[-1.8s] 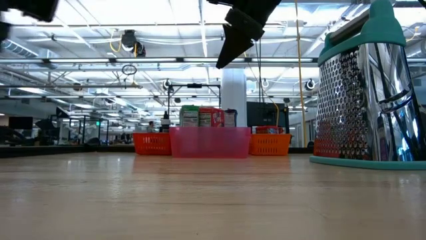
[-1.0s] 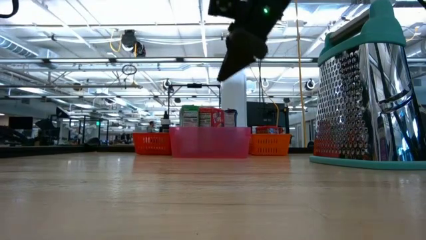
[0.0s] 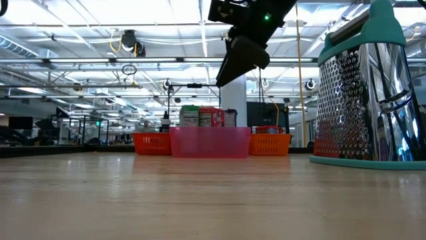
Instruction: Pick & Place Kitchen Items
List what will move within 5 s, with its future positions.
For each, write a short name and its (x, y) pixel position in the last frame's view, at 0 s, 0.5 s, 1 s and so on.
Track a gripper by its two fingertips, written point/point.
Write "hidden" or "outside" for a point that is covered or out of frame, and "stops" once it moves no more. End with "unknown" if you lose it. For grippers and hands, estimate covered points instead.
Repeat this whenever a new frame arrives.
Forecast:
orange taco seasoning packet: hidden hidden hidden (58, 97) (101, 91) (144, 84) (155, 84) (158, 85) (162, 84) (165, 82) (176, 85)
robot's left gripper: outside outside outside (76, 70)/(76, 70) (118, 71)/(118, 71) (146, 59)/(146, 59) (159, 58)/(159, 58) (157, 57)/(157, 57) (161, 52)/(161, 52) (163, 52)/(163, 52) (169, 59)/(169, 56)
robot's right gripper: (219, 88)/(219, 83) (216, 86)/(217, 81) (216, 85)/(217, 81) (216, 85)/(217, 81) (202, 75)/(204, 72) (173, 42)/(174, 45) (160, 51)/(161, 53) (163, 58)/(163, 60) (164, 63)/(164, 65) (165, 74)/(165, 74) (175, 80)/(175, 80)

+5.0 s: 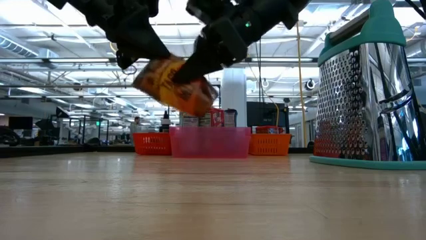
orange taco seasoning packet: (176, 85) (201, 72) (234, 61) (255, 77) (257, 100) (257, 109) (257, 114) (258, 119) (257, 127) (256, 135) (256, 137)
robot's left gripper: (169, 59)/(169, 56) (170, 54)/(173, 42) (169, 52)/(172, 40) (177, 45)/(180, 33) (185, 62)/(189, 50) (186, 65)/(190, 55) (189, 61)/(193, 50) stops
robot's right gripper: (175, 80)/(175, 80) (199, 72)/(199, 72) (234, 57)/(234, 57) (260, 70)/(260, 70) (258, 95)/(258, 95) (259, 106)/(259, 106) (262, 107)/(262, 107) (259, 113)/(259, 113) (260, 109)/(260, 109) (258, 106)/(260, 106) (251, 93)/(254, 92)

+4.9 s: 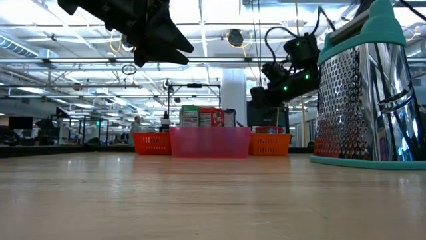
robot's right gripper: (253, 101)/(256, 100) (257, 59)/(260, 59) (271, 12)/(272, 15) outside outside outside outside outside outside outside outside

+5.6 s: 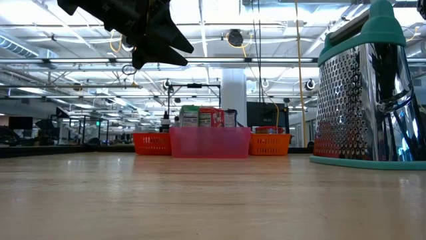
spice jar with purple label: hidden hidden hidden hidden hidden hidden hidden (288, 0) (276, 19) (269, 63) (269, 91)
robot's right gripper: outside outside outside outside outside outside outside outside (269, 2)/(271, 9) (262, 58)/(265, 62) (263, 85)/(267, 88)

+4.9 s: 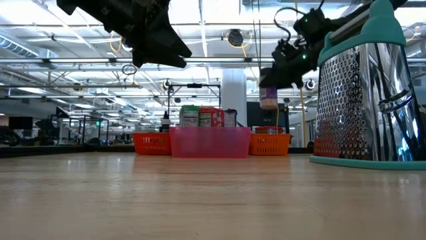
spice jar with purple label: (268, 89) (274, 100) (276, 110) (275, 119) (275, 130) stops
robot's right gripper: (262, 81)/(266, 84) (269, 96)/(273, 99) (271, 101)/(276, 103) (269, 112)/(274, 114) (268, 110)/(276, 113) (268, 80)/(276, 85) (279, 15)/(278, 29) outside/(295, 1) outside/(310, 3) outside/(328, 9) (351, 8)/(345, 17)

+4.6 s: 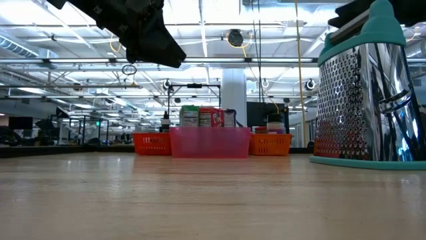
robot's left gripper: (181, 64)/(185, 57) (181, 64)/(186, 56) (181, 64)/(185, 57) (181, 64)/(186, 56) (182, 63)/(186, 56) (182, 63)/(186, 56) (178, 66)/(181, 61) (141, 51)/(140, 42) (112, 80)/(113, 72) stops
robot's right gripper: (338, 2)/(332, 12) (349, 13)/(344, 22) (342, 23)/(338, 30) (338, 15)/(335, 20) outside/(345, 2) (340, 13)/(337, 18) (340, 14)/(336, 19) (340, 14)/(336, 19) stops

